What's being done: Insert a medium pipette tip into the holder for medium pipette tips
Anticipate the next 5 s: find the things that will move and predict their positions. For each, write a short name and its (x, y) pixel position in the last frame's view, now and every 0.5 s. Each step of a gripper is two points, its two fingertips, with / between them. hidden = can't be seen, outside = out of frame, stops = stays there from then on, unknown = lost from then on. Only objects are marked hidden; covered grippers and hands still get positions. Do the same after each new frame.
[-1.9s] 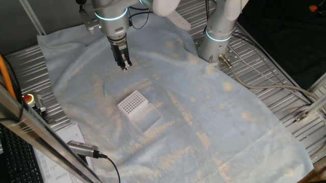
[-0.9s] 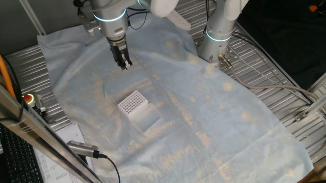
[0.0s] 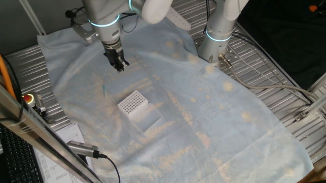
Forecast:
gripper: (120, 72)/(120, 72) (114, 72)/(114, 72) (112, 72)/(112, 72) (112, 72)/(112, 72) (109, 73)/(109, 73) (104, 77)/(104, 77) (104, 79)/(104, 79) (103, 79)/(103, 79) (104, 80)/(101, 81) (103, 82)/(99, 83) (103, 83)/(100, 84)

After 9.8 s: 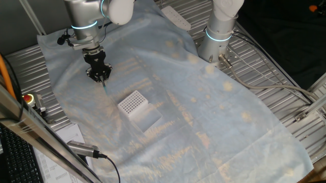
blue pipette tip: (105, 90) (105, 85) (106, 81) (108, 78) (109, 78) (110, 78) (116, 82) (118, 84) (121, 87) (125, 93) (123, 91)
gripper: (105, 86)/(104, 86) (105, 82)/(103, 82) (105, 77)/(104, 77) (108, 74)/(107, 74) (108, 74)/(107, 74) (108, 74)/(107, 74) (115, 77)/(114, 77) (117, 76)/(116, 77) (119, 81)/(118, 82) (121, 84)/(120, 85) (115, 83)/(114, 84)

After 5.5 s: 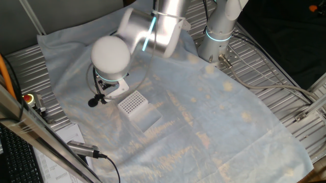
blue pipette tip: (120, 90) (122, 92) (124, 93) (125, 95) (127, 96) (128, 97) (129, 98) stops
gripper: (114, 82)/(113, 82) (118, 85)/(117, 86) (118, 85)/(117, 85) (119, 87)/(118, 88) (120, 89)/(119, 90) (123, 89)/(122, 89) stops

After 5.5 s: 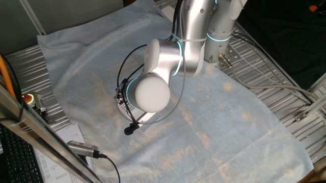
gripper: (124, 91)/(124, 91) (125, 93)/(125, 94) (127, 95)/(126, 96) (129, 93)/(124, 97) (128, 87)/(120, 92) (122, 81)/(115, 85) (120, 80)/(115, 81) (117, 80)/(117, 80) stops

